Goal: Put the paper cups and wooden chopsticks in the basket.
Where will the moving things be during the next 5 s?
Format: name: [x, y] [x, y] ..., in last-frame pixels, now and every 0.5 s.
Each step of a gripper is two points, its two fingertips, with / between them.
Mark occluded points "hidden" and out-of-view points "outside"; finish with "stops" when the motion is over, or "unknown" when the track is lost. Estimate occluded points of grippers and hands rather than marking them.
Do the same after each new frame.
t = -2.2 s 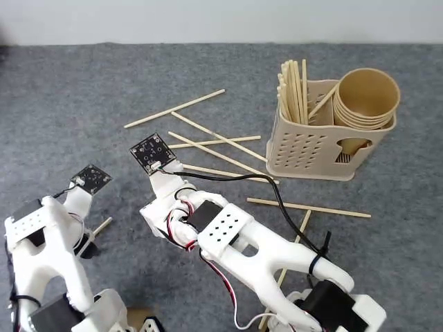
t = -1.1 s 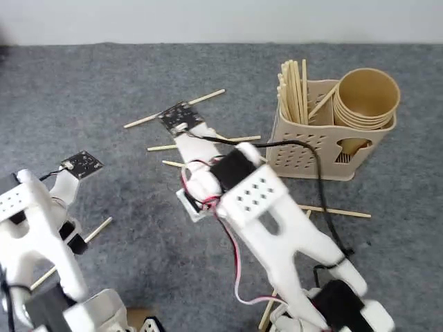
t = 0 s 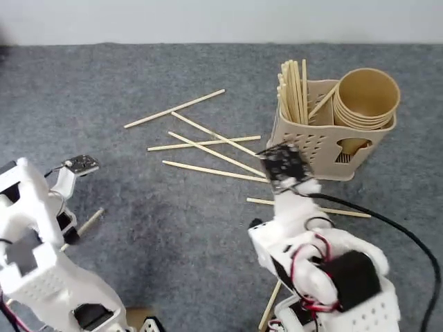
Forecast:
wooden chopstick: [55, 257] [40, 196] [46, 126] [148, 31] [236, 32] [266, 57] [281, 82] [293, 102] stops
left gripper: [69, 239]/[74, 243] [51, 178]/[57, 182] [47, 115]/[55, 116] [133, 19]/[142, 19] [226, 24]/[235, 21] [213, 38]/[235, 34] [174, 48]/[211, 43] [121, 66]/[170, 57] [81, 129]/[126, 116] [86, 169]/[125, 156] [81, 187]/[117, 172]
right gripper: [255, 221]/[278, 214] [273, 216]/[299, 210] [300, 216]/[327, 216] [327, 218]/[353, 222] [328, 218]/[352, 223] [323, 218]/[347, 221] [319, 218]/[343, 218] [305, 232]/[327, 226] [270, 231]/[289, 216] [256, 220]/[273, 205] [257, 213]/[274, 199]

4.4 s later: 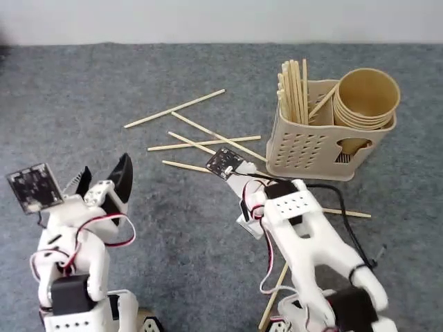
wooden chopstick: [309, 207] [309, 207] [309, 207] [309, 208] [278, 212] [276, 194] [286, 127] [300, 59] [311, 61] hidden [309, 103]
wooden chopstick: [285, 269] [285, 269] [285, 269] [285, 269] [267, 282] [263, 286] stops
left gripper: [87, 166]/[126, 153] [82, 183]/[119, 169] [79, 196]/[103, 186] [97, 204]/[105, 202] [101, 205]/[107, 205] stops
right gripper: [256, 221]/[273, 207] [257, 215]/[274, 200] [257, 210]/[273, 196] [259, 206]/[267, 199] [255, 201]/[260, 196] [242, 171]/[247, 166] [256, 90]/[263, 86] [282, 10]/[290, 9] [297, 7]/[313, 5] [251, 52]/[284, 40] [207, 132]/[231, 116]

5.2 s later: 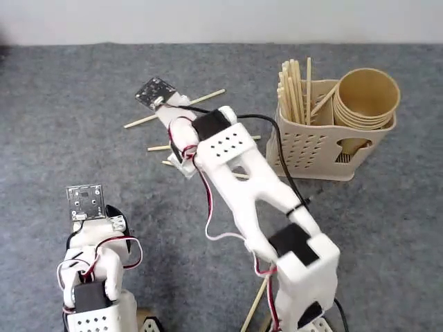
wooden chopstick: [204, 143] [203, 146] [202, 148] [201, 151] [183, 136] [167, 86] [197, 62] [233, 55] [270, 48] [299, 44] [301, 49]
wooden chopstick: hidden hidden hidden [208, 153] [189, 140] [174, 91] hidden hidden hidden [301, 48] [302, 54]
wooden chopstick: hidden hidden hidden [219, 163] [206, 154] [192, 106] hidden hidden hidden [303, 63] [305, 70]
wooden chopstick: [221, 172] [220, 176] [218, 180] [217, 184] stops
right gripper: [190, 165]/[210, 147] [195, 162]/[211, 149] [201, 160]/[212, 151] [206, 158]/[213, 153] [192, 146]/[198, 141] [176, 99]/[183, 93] [192, 57]/[200, 53] [225, 43]/[234, 39] [258, 29]/[269, 26] [286, 20]/[297, 18] [290, 30]/[302, 29]

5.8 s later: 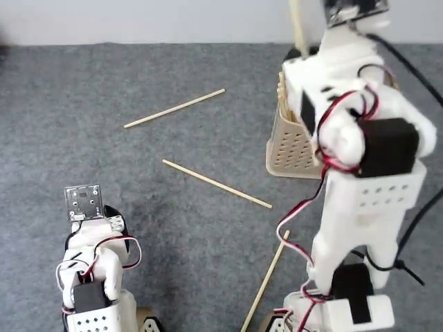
wooden chopstick: [293, 102] [293, 102] [293, 102] [293, 102] [293, 105] [293, 112] [293, 104] stops
wooden chopstick: [304, 57] [306, 67] [314, 55] [316, 40] [297, 45] [287, 61] [301, 78] [279, 97] [230, 82] stops
wooden chopstick: [305, 62] [308, 72] [313, 61] [315, 45] [298, 50] [288, 65] [305, 77] [287, 79] stops
wooden chopstick: [307, 80] [309, 94] [314, 78] [314, 61] [299, 63] [287, 71] hidden hidden [293, 96] stops
right gripper: [296, 47]/[310, 46] [300, 65]/[314, 64] [307, 54]/[318, 53] [304, 15]/[316, 15] [289, 32]/[300, 32] [280, 54]/[295, 51] [289, 59]/[317, 55] [296, 55]/[324, 53] [308, 111]/[325, 110] [307, 141]/[317, 141] [296, 142]/[303, 142]

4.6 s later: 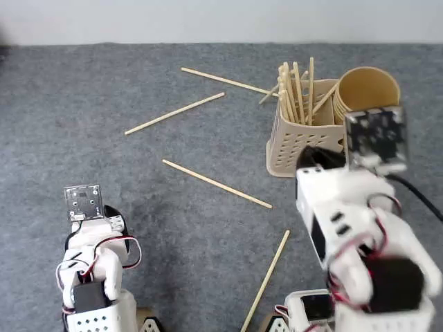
wooden chopstick: [217, 184] [217, 184] [217, 184] [217, 184] [217, 184] [217, 184] [217, 184] [213, 188] [215, 175] [255, 140] [310, 104]
left gripper: [99, 205]/[105, 205] [99, 205]/[110, 203] [102, 207]/[112, 205] [105, 209]/[113, 209] [108, 215]/[114, 216] [110, 219]/[117, 220] stops
right gripper: [307, 147]/[315, 147] [293, 141]/[301, 140] [269, 155]/[278, 152] [241, 175]/[253, 169] [232, 187]/[249, 176] [202, 186]/[220, 172] [191, 181]/[205, 169] [189, 176]/[198, 169] [192, 152]/[197, 147] [242, 114]/[250, 111] [307, 79]/[316, 79]

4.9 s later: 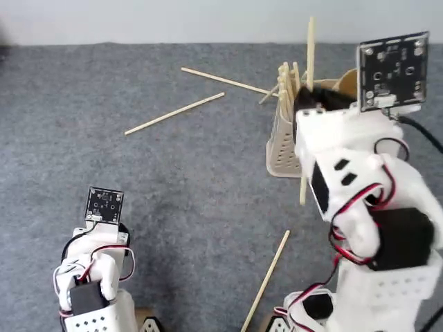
wooden chopstick: [263, 286] [263, 286] [263, 286] [263, 286] [263, 286] [263, 286] [263, 287] [261, 273] [255, 237] [271, 130] [344, 67]
wooden chopstick: [307, 112] [319, 73] [311, 87] [303, 108] stops
right gripper: [304, 87]/[314, 86] [319, 47]/[328, 47] [315, 57]/[333, 57] [302, 114]/[326, 115] [291, 182]/[313, 183] [274, 235]/[296, 238] [274, 244]/[287, 246] [271, 231]/[279, 233] [264, 185]/[271, 187] [287, 88]/[299, 89] [370, 19]/[388, 24]

